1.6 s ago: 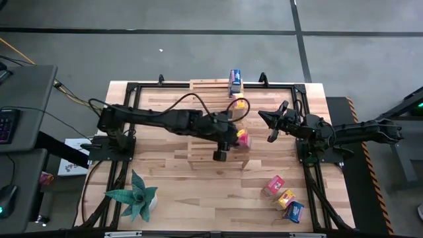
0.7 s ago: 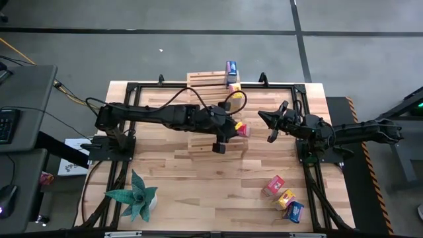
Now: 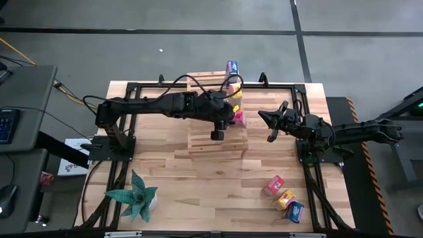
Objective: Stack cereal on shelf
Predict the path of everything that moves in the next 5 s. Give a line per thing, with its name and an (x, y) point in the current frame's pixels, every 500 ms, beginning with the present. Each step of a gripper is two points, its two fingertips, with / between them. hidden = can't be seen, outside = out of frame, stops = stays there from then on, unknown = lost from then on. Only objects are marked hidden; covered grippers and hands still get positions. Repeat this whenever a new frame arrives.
robot's left gripper: (234, 115)/(233, 123) (234, 115)/(234, 123) (235, 113)/(235, 123) (234, 109)/(234, 121) (232, 106)/(232, 118) (215, 109)/(216, 117) (218, 130)/(218, 130) (225, 134)/(225, 134) (225, 123)/(225, 123) stops
robot's right gripper: (259, 112)/(259, 112) (259, 111)/(259, 111) (259, 111)/(259, 111) (259, 111)/(259, 111) (259, 112)/(259, 112) (257, 113)/(257, 113) (250, 111)/(250, 110) (240, 110)/(240, 110) (239, 114)/(239, 114) (238, 121)/(238, 121) (242, 120)/(242, 120)

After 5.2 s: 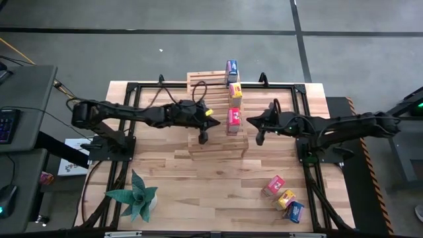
robot's left gripper: (219, 123)/(219, 123) (199, 111)/(199, 111) (196, 112)/(196, 112) (196, 111)/(196, 111) (196, 112)/(196, 112) (196, 110)/(196, 110) (193, 101)/(193, 101) (193, 102)/(193, 102) (192, 100)/(192, 100) (190, 98)/(190, 98) (191, 104)/(191, 104)
robot's right gripper: (247, 119)/(247, 119) (257, 111)/(257, 110) (259, 117)/(262, 108) (277, 150)/(286, 145) (276, 174)/(288, 173) (271, 180)/(283, 181) (272, 179)/(284, 180) (279, 175)/(292, 176) (286, 180)/(300, 181) (282, 177)/(295, 178) (277, 181)/(290, 182)

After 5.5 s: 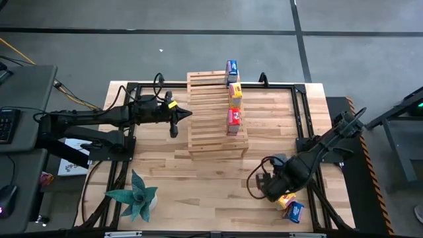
pink cereal box: hidden hidden hidden hidden hidden hidden hidden (214, 176) (211, 153) (208, 129) (209, 125)
robot's left gripper: (192, 113)/(192, 113) (194, 112)/(194, 112) (195, 108)/(195, 108) (195, 108)/(195, 108) (195, 109)/(195, 109) (195, 108)/(195, 108) (194, 107)/(194, 107) (187, 104)/(187, 104) (178, 104)/(178, 104) stops
robot's right gripper: (269, 184)/(281, 183) (276, 192)/(282, 181) (282, 182)/(278, 169) (278, 189)/(272, 178) (280, 190)/(273, 179) (278, 192)/(271, 181) (275, 188)/(269, 180) (250, 190)/(246, 182) (207, 153)/(208, 143) (215, 133)/(218, 126) (216, 128)/(219, 121)

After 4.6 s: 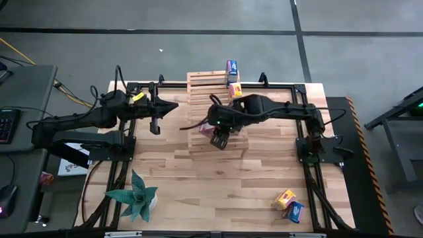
robot's left gripper: (179, 105)/(179, 105) (178, 104)/(178, 104) (178, 104)/(178, 104) (178, 104)/(178, 104) (179, 105)/(179, 105) (179, 99)/(179, 99) (191, 123)/(191, 123) (202, 127)/(202, 127) (203, 125)/(203, 125) stops
robot's right gripper: (216, 133)/(219, 125) (215, 129)/(219, 122) (214, 128)/(219, 120) (211, 123)/(217, 115) (207, 122)/(213, 112) (212, 114)/(217, 103) (221, 99)/(221, 99) (215, 104)/(215, 104) (215, 114)/(215, 114) (217, 116)/(217, 116) (237, 108)/(237, 108)

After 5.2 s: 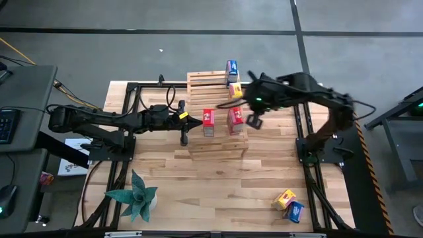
pink cereal box: (208, 122) (209, 122) (210, 122) (213, 121) (216, 120) stops
robot's left gripper: (203, 123)/(203, 123) (203, 124)/(203, 124) (203, 129)/(203, 129) (209, 129)/(209, 129) (210, 121)/(210, 121) (211, 120)/(211, 120) (212, 121)/(212, 121) (213, 126)/(213, 126) (206, 119)/(206, 119) (211, 106)/(211, 106) (214, 110)/(214, 110)
robot's right gripper: (248, 105)/(248, 105) (251, 119)/(251, 119) (244, 121)/(244, 121) (242, 119)/(242, 119) (241, 119)/(241, 119) (241, 117)/(241, 117) (239, 117)/(239, 117) (235, 117)/(235, 117) (236, 114)/(236, 114) stops

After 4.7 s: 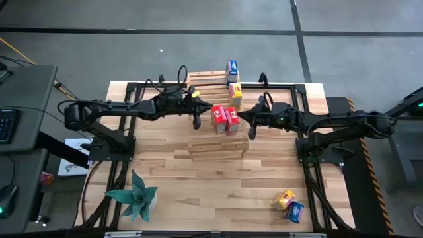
robot's left gripper: (213, 107)/(213, 107) (215, 112)/(215, 112) (216, 112)/(216, 112) (218, 116)/(218, 116) (205, 103)/(205, 103) (200, 119)/(200, 119) (199, 119)/(199, 119) (189, 107)/(189, 107) stops
robot's right gripper: (237, 113)/(237, 113) (241, 112)/(241, 112) (241, 131)/(241, 131) (236, 132)/(236, 132) (245, 127)/(245, 127) (245, 118)/(245, 118) (244, 116)/(244, 116) (243, 117)/(243, 117) (251, 122)/(254, 116) (276, 158)/(288, 157) (280, 189)/(294, 189)

